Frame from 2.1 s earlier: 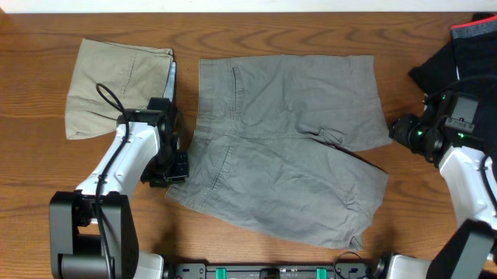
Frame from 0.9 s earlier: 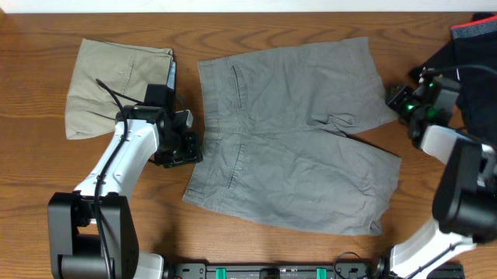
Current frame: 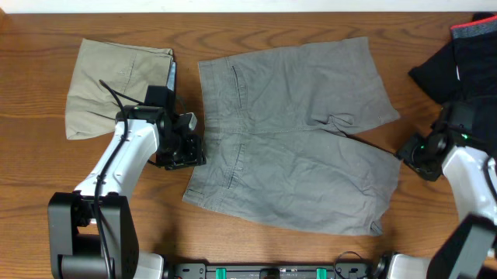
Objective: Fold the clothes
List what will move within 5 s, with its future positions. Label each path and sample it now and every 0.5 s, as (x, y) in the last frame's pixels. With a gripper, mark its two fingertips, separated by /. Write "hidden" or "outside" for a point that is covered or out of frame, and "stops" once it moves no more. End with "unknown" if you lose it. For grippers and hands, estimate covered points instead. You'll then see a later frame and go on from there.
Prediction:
robot's left gripper: (190, 164)/(206, 162) (191, 164)/(206, 162) (190, 163)/(206, 162) (191, 162)/(206, 160) (191, 162)/(206, 160) (191, 162)/(206, 160) (191, 162)/(206, 160) (195, 158)/(203, 157) (189, 182)/(205, 180) (194, 201)/(204, 199) (202, 196)/(203, 196)
robot's right gripper: (399, 153)/(414, 165) (394, 158)/(394, 158) (399, 144)/(413, 155) (388, 156)/(398, 165) (396, 157)/(396, 157) (421, 150)/(427, 155) (404, 169)/(414, 177) (389, 147)/(389, 147) (371, 138)/(380, 144) (369, 148)/(381, 156) (369, 189)/(383, 202)

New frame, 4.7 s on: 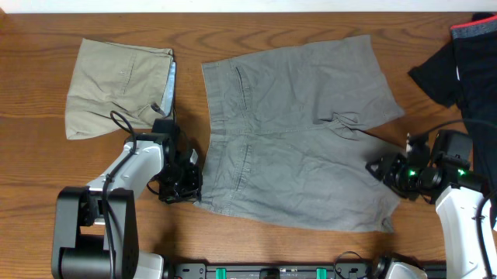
grey shorts: (301, 136) (301, 136) (301, 136) (301, 134) (299, 124) (299, 118) (304, 120) (316, 126) (309, 127) (302, 128) (297, 129)
robot's left gripper: (199, 200)/(200, 199) (203, 191)/(204, 191) (203, 189)/(204, 189) (204, 188)/(205, 188) (203, 187)/(204, 186) (201, 164)/(201, 164) (202, 159)/(203, 159) (197, 148)/(198, 148) (190, 146)/(191, 146) (169, 152)/(183, 151) (203, 148)/(210, 149)
robot's right gripper: (367, 165)/(380, 175) (372, 194)/(388, 208) (367, 207)/(388, 228) (373, 215)/(373, 215) (393, 168)/(393, 168) (397, 155)/(397, 155) (425, 129)/(425, 129) (413, 97)/(413, 97) (363, 83)/(364, 83) (364, 97)/(375, 103) (341, 104)/(343, 104)

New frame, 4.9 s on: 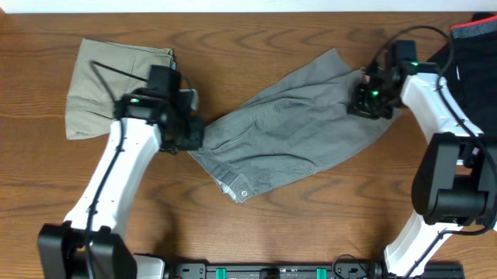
grey shorts: (297, 129) (297, 129) (297, 129) (294, 127) (293, 126) (295, 127) (297, 129) (298, 130) (298, 130) (301, 128) (311, 125)
robot's left gripper: (193, 142)/(201, 142) (229, 165)/(236, 167) (233, 172)/(240, 173) (233, 171)/(240, 173) (232, 172)/(241, 174) (237, 170)/(238, 170) (230, 167)/(240, 169) (214, 127)/(221, 129) (215, 140)/(226, 141) (212, 151)/(222, 152) (207, 149)/(216, 150)
robot's right gripper: (347, 110)/(352, 111) (331, 75)/(331, 75) (337, 67)/(338, 67) (337, 84)/(337, 84) (334, 62)/(334, 62) (367, 117)/(367, 117) (375, 133)/(375, 133) (386, 109)/(386, 109) (323, 93)/(323, 93) (317, 103)/(317, 103) (359, 105)/(359, 105)

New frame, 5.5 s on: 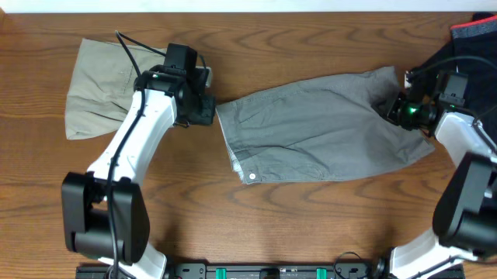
grey shorts: (322, 129) (322, 129) (322, 129) (322, 129) (317, 129) (303, 129) (294, 129) (294, 129) (309, 123) (320, 119) (320, 119)
robot's left gripper: (204, 116)/(215, 118) (249, 160)/(259, 163) (233, 160)/(243, 163) (243, 147)/(252, 149) (258, 170)/(259, 170) (223, 141)/(224, 140) (230, 136)/(234, 135) (263, 159)/(268, 159) (255, 182)/(257, 181) (269, 137)/(271, 138) (281, 118)/(282, 118)
robot's right gripper: (370, 103)/(370, 103) (340, 126)/(340, 126) (343, 126)/(343, 126) (343, 127)/(343, 127) (343, 128)/(343, 128) (343, 120)/(343, 120) (326, 106)/(326, 106) (316, 112)/(316, 112) (342, 98)/(342, 98) (325, 109)/(325, 109) (303, 137)/(303, 137)

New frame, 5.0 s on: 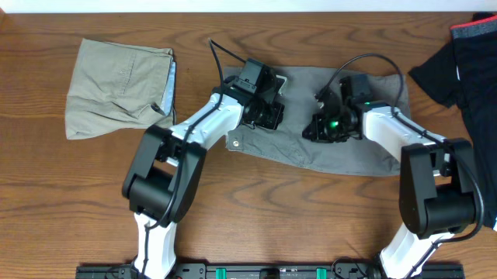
grey shorts: (320, 119) (304, 113) (287, 107) (280, 106) (286, 108) (301, 112) (316, 115) (316, 115) (310, 117) (272, 124) (236, 122)
robot's left gripper: (281, 118)/(282, 118) (266, 104)/(268, 105) (229, 95)/(241, 95) (217, 119)/(232, 119) (173, 121)/(200, 115) (194, 119)/(218, 112) (212, 113)/(233, 106) (229, 113)/(249, 108) (245, 122)/(249, 121) (198, 124)/(201, 124) (173, 110)/(177, 110)
robot's right gripper: (303, 137)/(303, 137) (309, 176)/(309, 176) (305, 172)/(305, 172) (334, 125)/(334, 125) (364, 130)/(364, 130) (380, 144)/(380, 144) (343, 130)/(343, 130) (323, 134)/(323, 134) (323, 136)/(323, 136) (362, 127)/(362, 127) (366, 123)/(366, 123)

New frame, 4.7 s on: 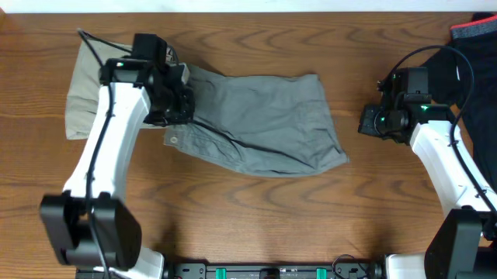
grey shorts: (252, 123) (225, 121) (231, 122) (268, 127) (282, 129) stops
robot's left gripper: (186, 118)/(190, 118) (166, 106)/(171, 106) (177, 102)/(182, 103) (250, 109)/(254, 110) (285, 127)/(289, 130) (300, 117)/(313, 121) (291, 107)/(308, 112) (247, 111)/(257, 113) (243, 110)/(254, 112) (241, 109)/(256, 113) (239, 110)/(257, 114)
robot's right gripper: (365, 123)/(365, 123) (366, 123)/(366, 123) (366, 124)/(366, 124) (366, 124)/(366, 124) (361, 126)/(361, 126) (359, 129)/(359, 129) (356, 128)/(356, 129) (304, 128)/(307, 127) (297, 147)/(297, 147) (329, 144)/(333, 144) (306, 130)/(318, 128)

